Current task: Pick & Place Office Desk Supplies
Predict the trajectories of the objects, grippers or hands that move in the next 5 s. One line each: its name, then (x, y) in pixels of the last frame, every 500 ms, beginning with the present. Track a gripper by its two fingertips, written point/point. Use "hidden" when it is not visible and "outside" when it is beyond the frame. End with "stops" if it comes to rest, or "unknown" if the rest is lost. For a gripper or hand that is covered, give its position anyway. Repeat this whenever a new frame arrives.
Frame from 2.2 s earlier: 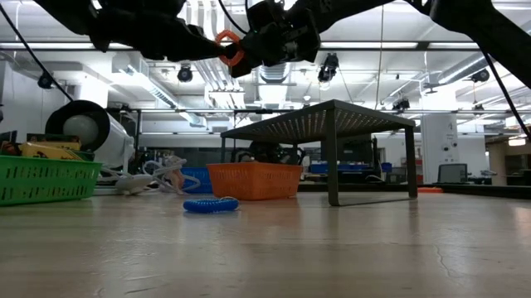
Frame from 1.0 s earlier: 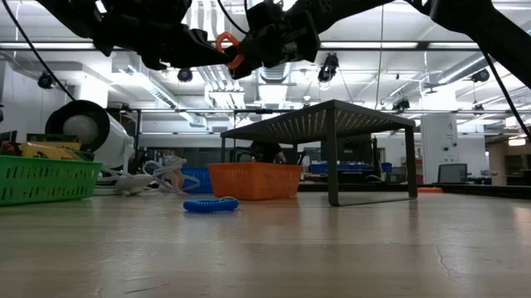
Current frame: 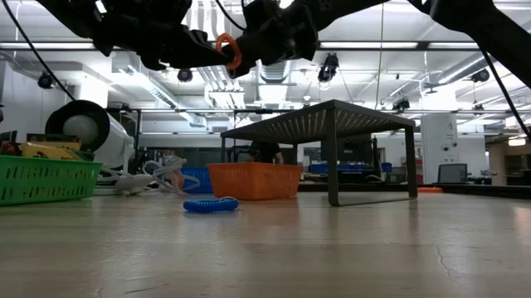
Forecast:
orange coiled wristband: (229, 51) (230, 55) (215, 78) (209, 80) (219, 117) (217, 145) (215, 157) (213, 159) (212, 161) hidden hidden
robot's left gripper: (229, 60)/(228, 60) (229, 64)/(228, 64) (211, 85)/(212, 86) (205, 85)/(206, 86) (215, 121)/(216, 122) (213, 147)/(213, 147) (210, 168)/(210, 169) (215, 171)/(216, 170) (207, 158)/(208, 158) (197, 176)/(197, 176) (199, 178)/(200, 180)
robot's right gripper: (240, 39)/(230, 44) (242, 35)/(229, 48) (250, 37)/(243, 45) (258, 44)/(252, 50) (268, 40)/(261, 46) (279, 52)/(272, 58) stops

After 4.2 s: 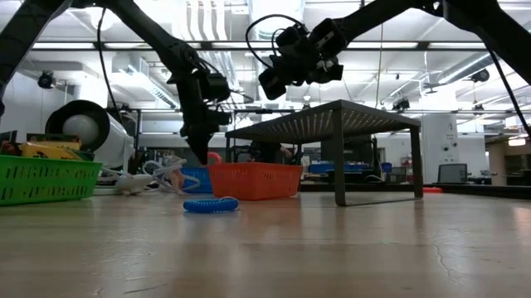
robot's left gripper: (204, 162)/(205, 162) (198, 180)/(199, 180) (200, 178)/(201, 179) (202, 172)/(204, 174) (210, 111)/(213, 113) (216, 23)/(219, 20) (217, 26)/(217, 22) (209, 45)/(210, 40) (204, 52)/(205, 47) stops
robot's right gripper: (277, 49)/(271, 54) (277, 49)/(271, 54) (277, 49)/(271, 54) (277, 49)/(271, 54) (275, 47)/(270, 52) (268, 50)/(266, 53) (311, 21)/(307, 24) (283, 83)/(279, 84) (262, 93)/(259, 94) (259, 103)/(256, 103) (249, 95)/(246, 95)

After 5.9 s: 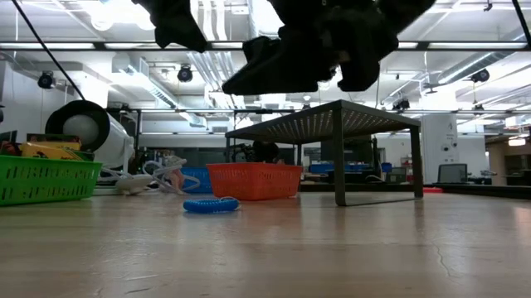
blue coiled wristband: (211, 205) (211, 205) (211, 205) (211, 205) (211, 205) (213, 205) (215, 205) (217, 206) (219, 206) (220, 206) (225, 188)
robot's right gripper: (234, 91)/(227, 91) (215, 160)/(205, 157) (221, 173)/(211, 171) (224, 187)/(214, 184) (228, 197)/(218, 195) (225, 205)/(215, 203) (229, 202)/(216, 197) (232, 207)/(221, 202) (239, 211)/(229, 208) (237, 211)/(234, 210) (233, 206)/(231, 205)

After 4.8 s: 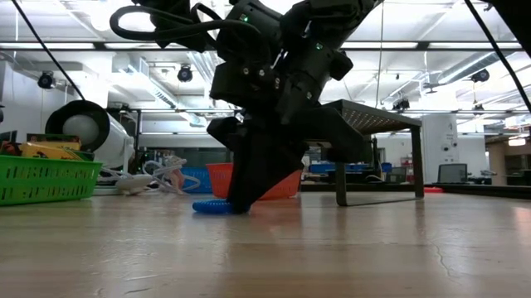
blue coiled wristband: (221, 206) (230, 162) (240, 118) (252, 95) (262, 84) (256, 74) (241, 64) (228, 62) (228, 60) stops
robot's left gripper: (204, 52)/(205, 47) (204, 52)/(205, 47) (204, 52)/(205, 47) (204, 52)/(205, 47) (212, 44)/(214, 38) (220, 47)/(219, 38) (229, 72)/(228, 63) (236, 72)/(234, 60) (236, 66)/(232, 54) (236, 61)/(232, 48) (239, 68)/(236, 56)
robot's right gripper: (235, 210)/(234, 209) (234, 174)/(233, 174) (246, 111)/(246, 110) (260, 88)/(260, 87) (270, 76)/(270, 75) (266, 66)/(265, 64) (249, 58)/(249, 56) (242, 50)/(241, 48) stops

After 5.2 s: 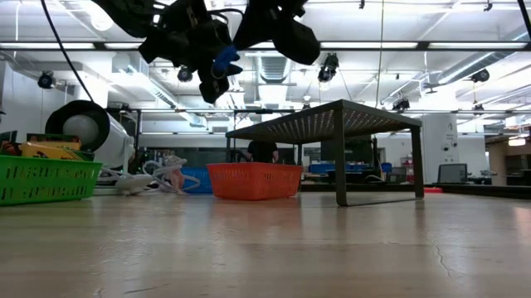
blue coiled wristband: (226, 57) (224, 55) (222, 53) (220, 50) (220, 51) (220, 50) (219, 50) (218, 48) (224, 62) (221, 87) (209, 113)
robot's left gripper: (240, 70)/(237, 59) (234, 54)/(228, 42) (231, 46)/(223, 34) (231, 47)/(224, 34) (230, 46)/(225, 36) (228, 42)/(227, 40) (228, 42)/(227, 40) (228, 42)/(227, 40) (232, 61)/(232, 58) (207, 93)/(208, 92) (209, 111)/(210, 110)
robot's right gripper: (238, 47)/(237, 46) (239, 47)/(238, 45) (237, 43)/(236, 42) (233, 40)/(232, 38) (234, 40)/(233, 39) (234, 41)/(233, 39) (234, 43)/(233, 38) (235, 46)/(232, 35) (246, 52)/(245, 44) (267, 71)/(266, 64) (268, 72)/(267, 66)

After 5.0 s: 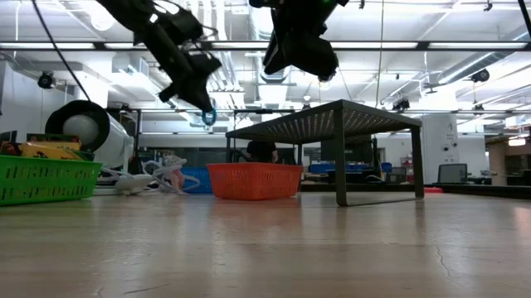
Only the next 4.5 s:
blue coiled wristband: (209, 113) (215, 159) hidden hidden hidden hidden hidden hidden hidden hidden
robot's left gripper: (209, 111)/(210, 110) (216, 150)/(217, 150) (215, 159)/(217, 159) (213, 160)/(218, 159) (215, 153)/(220, 152) (214, 75)/(219, 72) (196, 0)/outside (187, 39)/(186, 31) outside outside
robot's right gripper: (268, 72)/(267, 66) (273, 78)/(273, 73) (277, 82)/(276, 76) (277, 81)/(276, 76) (277, 81)/(276, 76) (286, 57)/(286, 54) (345, 16)/(347, 17) (355, 9)/(357, 10) (399, 54)/(404, 54) (407, 87)/(412, 87)

